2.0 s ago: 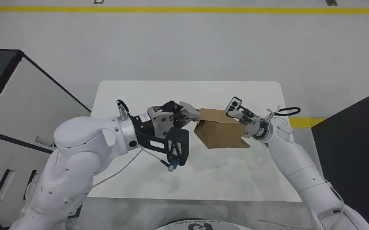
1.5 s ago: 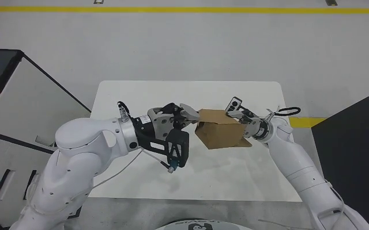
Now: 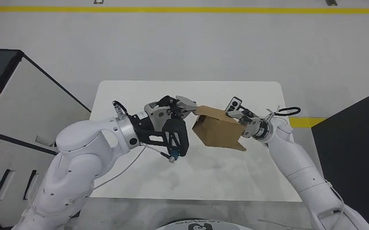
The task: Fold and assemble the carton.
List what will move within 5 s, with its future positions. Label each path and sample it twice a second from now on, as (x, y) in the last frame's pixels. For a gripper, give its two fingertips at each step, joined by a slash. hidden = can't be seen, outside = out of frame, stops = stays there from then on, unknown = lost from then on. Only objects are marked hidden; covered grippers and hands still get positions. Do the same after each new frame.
robot's left gripper: (196, 102)/(196, 102) (188, 92)/(188, 92) (189, 98)/(189, 99) (207, 109)/(207, 109) (216, 114)/(216, 115) (220, 118)/(220, 119) (220, 120)/(220, 120) (216, 115)/(216, 115) (219, 120)/(219, 121) (217, 118)/(217, 119) (216, 117)/(216, 118)

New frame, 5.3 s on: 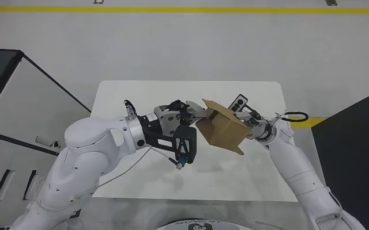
brown cardboard carton: (223, 126) (219, 127) (218, 125) (222, 123) (223, 124) (223, 123) (223, 121) stops
robot's left gripper: (205, 109)/(205, 109) (187, 90)/(187, 90) (202, 105)/(202, 106) (209, 113)/(209, 114) (212, 115)/(212, 116) (212, 114)/(212, 114) (212, 114)/(212, 114) (212, 114)/(212, 114) (212, 114)/(212, 114) (210, 115)/(210, 116) (213, 115)/(213, 115)
robot's right gripper: (232, 119)/(232, 119) (227, 118)/(227, 119) (224, 119)/(224, 119) (232, 114)/(232, 115) (233, 118)/(232, 119) (232, 121)/(232, 121) (233, 114)/(233, 115) stops

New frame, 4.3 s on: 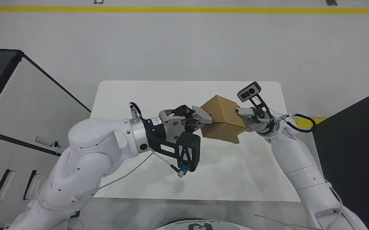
robot's left gripper: (211, 115)/(211, 115) (211, 114)/(211, 115) (214, 115)/(214, 115) (217, 117)/(217, 118) (219, 118)/(219, 119) (213, 113)/(213, 113) (214, 118)/(214, 119) (217, 118)/(217, 118) (216, 113)/(216, 113) (209, 110)/(209, 111) (195, 86)/(197, 130)

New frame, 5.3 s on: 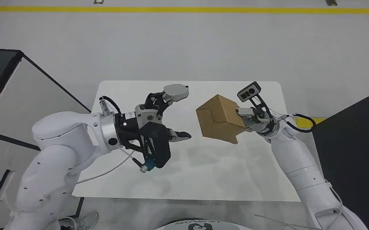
brown cardboard carton: (220, 118) (220, 118) (219, 112) (220, 108) (219, 101) (216, 102) (219, 101) (215, 107) (213, 110) (211, 115) (211, 117)
robot's left gripper: (185, 83)/(190, 137) (154, 84)/(167, 143) stops
robot's right gripper: (233, 114)/(233, 115) (233, 114)/(233, 115) (230, 109)/(229, 110) (219, 109)/(219, 108) (215, 108)/(215, 107) (213, 108)/(213, 108) (214, 113)/(214, 113) (214, 116)/(215, 116) (207, 121)/(207, 121) (208, 127)/(208, 126) (208, 127)/(208, 126)

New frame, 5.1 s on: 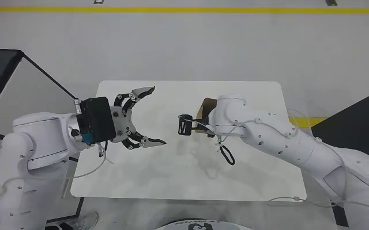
brown cardboard carton: (211, 117) (208, 122) (206, 127) (205, 126) (203, 125) stops
robot's right gripper: (208, 127)/(208, 126) (207, 129)/(207, 128) (202, 138)/(202, 138) (205, 132)/(205, 132) (202, 132)/(202, 132) (200, 134)/(200, 134) (199, 141)/(199, 125) (193, 145)/(199, 117) (182, 146)/(195, 113) (192, 142)/(205, 115) (214, 123)/(216, 109)

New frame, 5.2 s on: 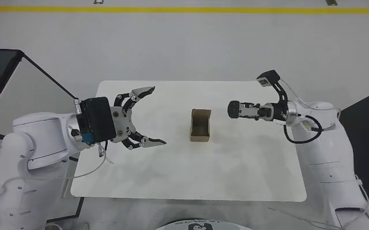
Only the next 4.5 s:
robot's left gripper: (152, 84)/(165, 145) (153, 86)/(167, 141) (158, 93)/(168, 126) (173, 120)/(173, 120) (177, 125)/(177, 125) (182, 126)/(182, 126) (188, 125)/(188, 125) (190, 125)/(190, 125) (193, 126)/(193, 126) (195, 127)/(195, 127)
robot's right gripper: (240, 113)/(228, 111) (243, 113)/(229, 112) (243, 113)/(229, 112) (243, 113)/(229, 112) (230, 112)/(226, 112) (222, 114)/(222, 114) (215, 120)/(215, 120) (212, 123)/(212, 123) (211, 123)/(211, 123) (207, 122)/(207, 122)

